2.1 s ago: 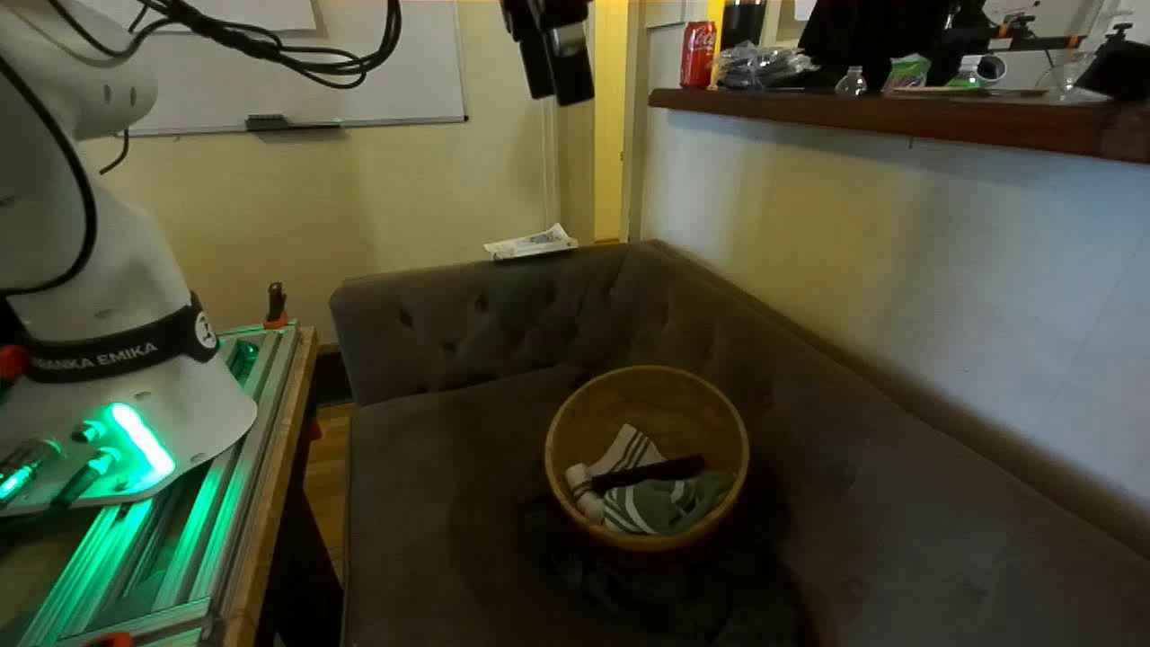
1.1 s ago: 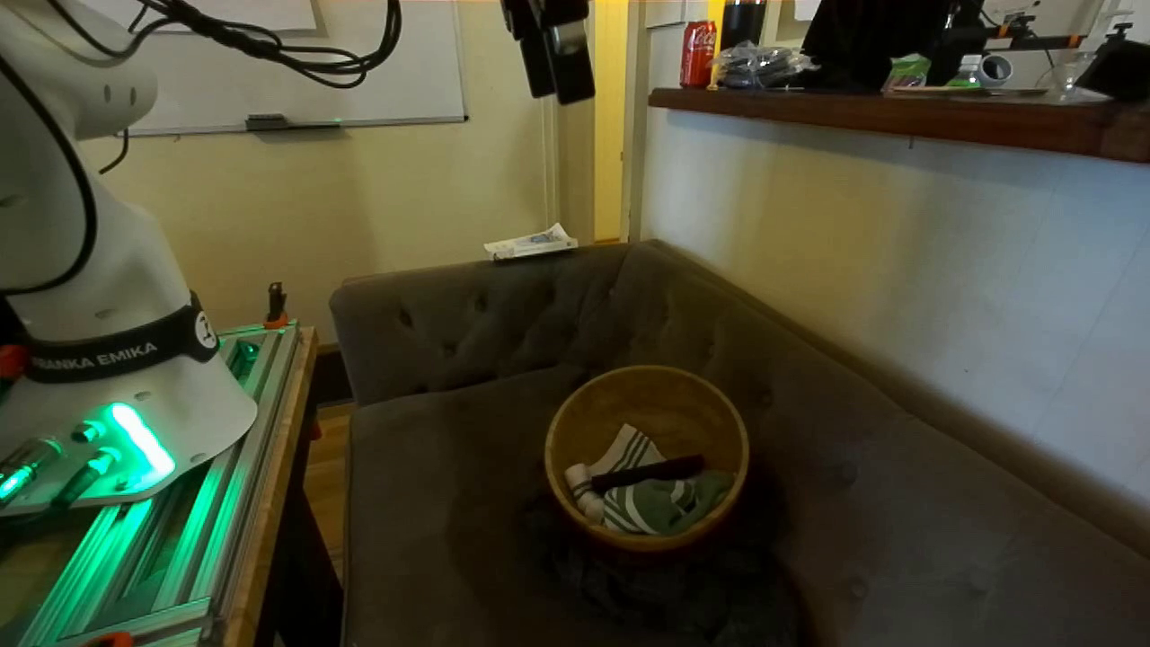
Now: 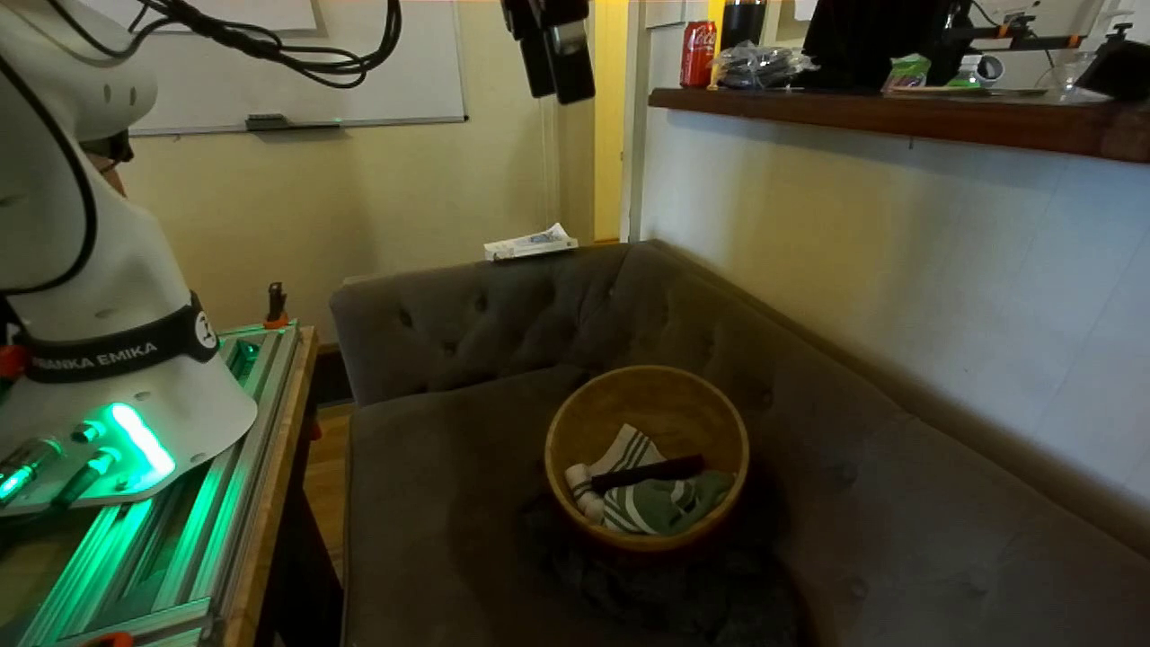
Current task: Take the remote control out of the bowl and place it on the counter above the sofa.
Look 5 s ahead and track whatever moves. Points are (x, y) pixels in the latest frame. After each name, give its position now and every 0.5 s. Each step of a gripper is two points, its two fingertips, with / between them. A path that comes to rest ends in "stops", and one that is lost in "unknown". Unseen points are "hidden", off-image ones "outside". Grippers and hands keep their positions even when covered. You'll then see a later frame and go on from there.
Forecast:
gripper: (580, 97)/(552, 95) (580, 97)/(552, 95) (517, 177)/(497, 153) (511, 173)/(488, 149) (522, 192)/(499, 166) (547, 244)/(526, 223) (608, 270)/(586, 255) (618, 334)/(605, 317) (605, 397)/(587, 368) (609, 409)/(586, 376) (614, 457)/(582, 410)

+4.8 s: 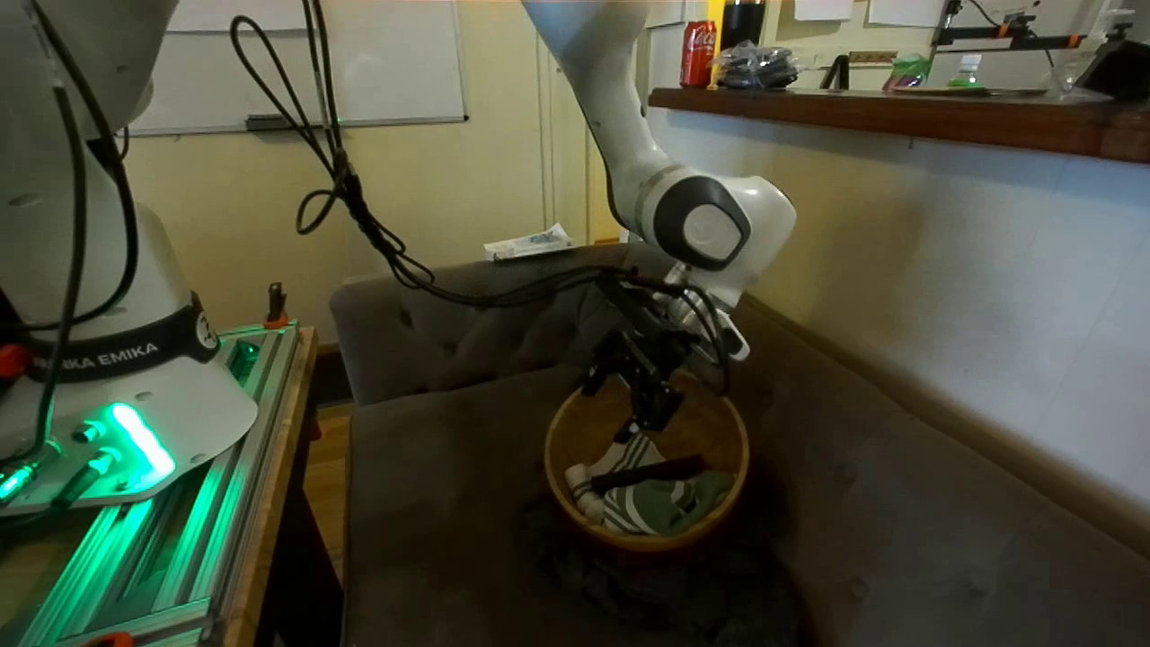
gripper: (619, 441)/(589, 398) (600, 463)/(569, 414) (613, 460)/(582, 414) (628, 500)/(596, 441) (612, 475)/(600, 402) (610, 464)/(600, 389) (613, 467)/(602, 392) (627, 484)/(610, 410) (602, 463)/(590, 390) (610, 477)/(594, 415) (608, 476)/(592, 418)

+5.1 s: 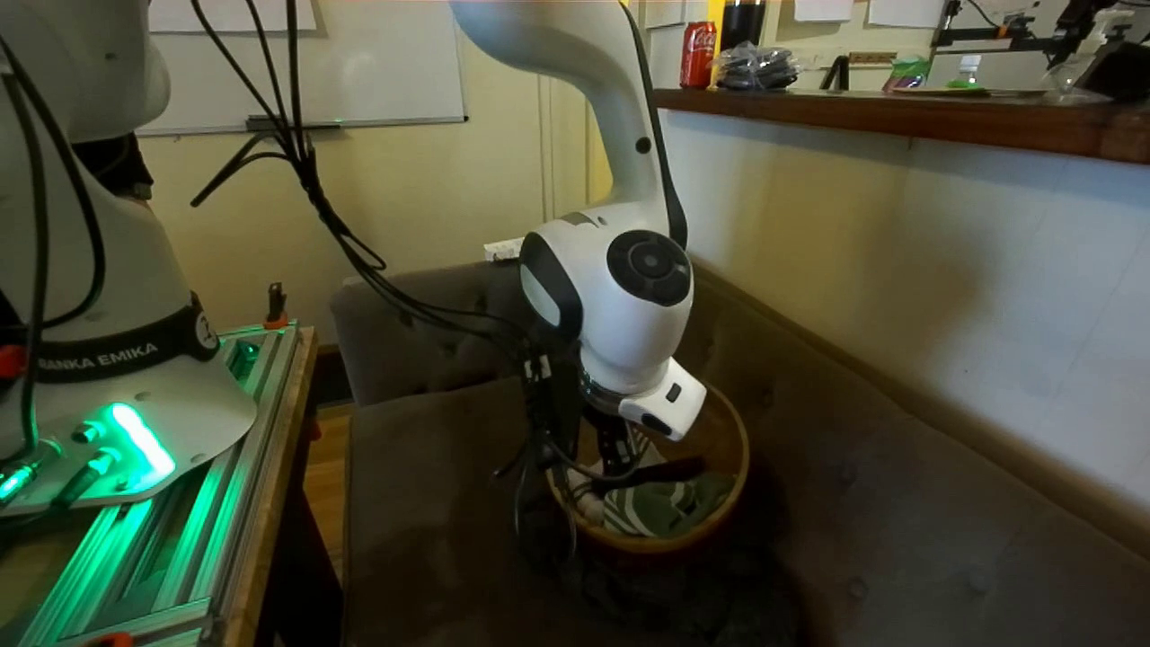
black remote control: (647, 474) (647, 478) (652, 487) (651, 485) (673, 422) (698, 355) (687, 242) (668, 118) (689, 67) (714, 25) (754, 42)
gripper: (607, 477)/(591, 419) (613, 496)/(597, 439) (631, 504)/(615, 452) (627, 491)/(620, 468) (613, 461)/(609, 443) (664, 391)/(655, 372) (671, 234)/(659, 217) (659, 130)/(647, 113) (676, 109)/(663, 93) (709, 40)/(698, 25) (741, 64)/(734, 47)

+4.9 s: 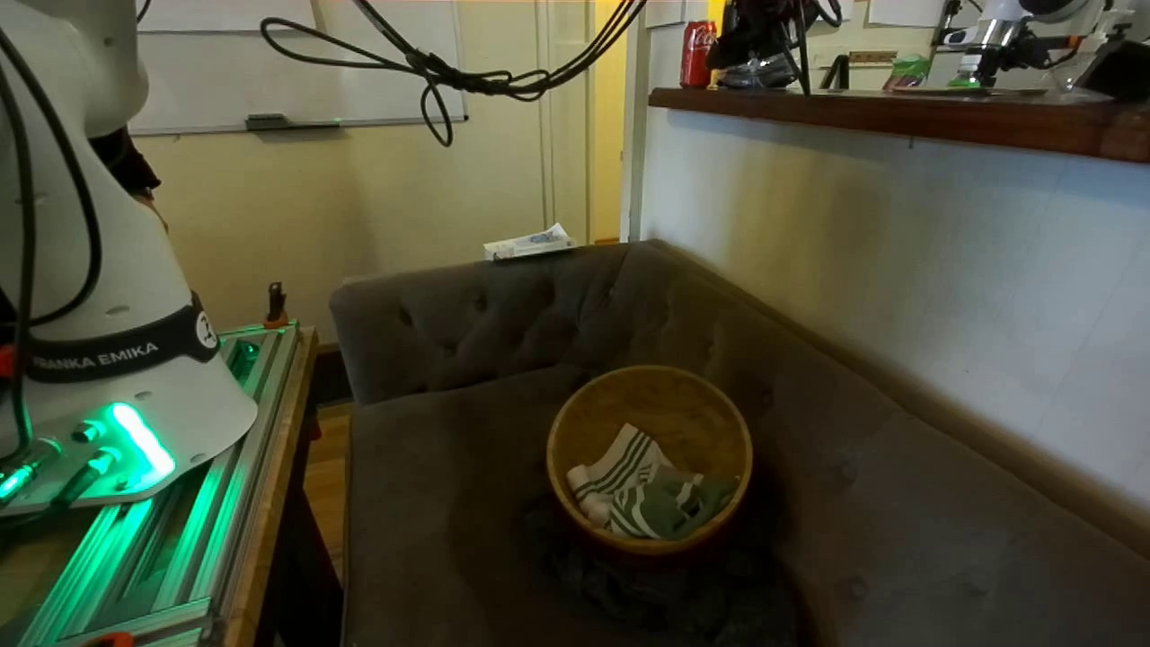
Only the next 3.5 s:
black remote control: (749, 41) (788, 50) (823, 59) (846, 66) (846, 69) (845, 72) (846, 76) (848, 81)
gripper: (742, 64)/(734, 47) (771, 71)/(767, 55) (835, 64)/(834, 48) (807, 82)/(808, 68) (803, 72)/(805, 59) (810, 85)/(812, 72) (837, 79)/(833, 53) (900, 9)/outside

